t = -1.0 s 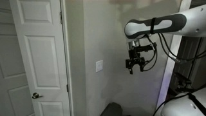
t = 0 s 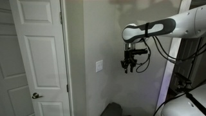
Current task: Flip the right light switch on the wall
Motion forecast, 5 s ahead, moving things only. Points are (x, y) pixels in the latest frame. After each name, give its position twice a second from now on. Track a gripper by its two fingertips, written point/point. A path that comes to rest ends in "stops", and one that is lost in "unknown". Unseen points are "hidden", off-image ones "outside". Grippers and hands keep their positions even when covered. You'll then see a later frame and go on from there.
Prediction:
black robot gripper: (126, 73)/(132, 72) (117, 70)/(118, 70) (109, 68)/(110, 68) (105, 67)/(106, 67) (102, 67)/(103, 67) (101, 66)/(102, 66) (101, 65)/(102, 65) (103, 66)/(103, 66) (109, 69)/(110, 70) (111, 71)/(113, 71) (112, 72)/(115, 72)

